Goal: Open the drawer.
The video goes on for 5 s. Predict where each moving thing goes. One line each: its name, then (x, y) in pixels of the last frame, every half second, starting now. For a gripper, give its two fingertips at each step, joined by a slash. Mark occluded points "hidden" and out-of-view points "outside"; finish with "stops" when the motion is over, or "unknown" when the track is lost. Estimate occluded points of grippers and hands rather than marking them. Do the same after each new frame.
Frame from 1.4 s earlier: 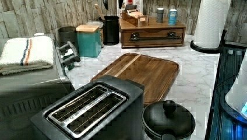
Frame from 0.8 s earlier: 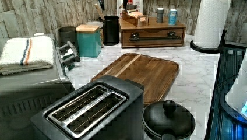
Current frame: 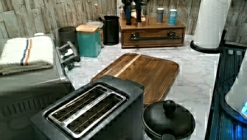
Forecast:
black robot gripper: (129, 25)/(139, 23) (140, 30)/(143, 25) (145, 29)/(147, 24) (149, 32)/(147, 28) (153, 36)/(146, 31) (154, 35)/(148, 30) (154, 34)/(149, 28) (154, 33)/(150, 27) (153, 34)/(151, 28) (156, 40)/(153, 34) (157, 47)/(154, 38)

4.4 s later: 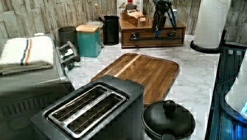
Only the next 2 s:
black robot gripper: (155, 39)/(153, 33) (157, 46)/(154, 37) (159, 50)/(154, 40) (160, 52)/(155, 42) (161, 53)/(156, 44)

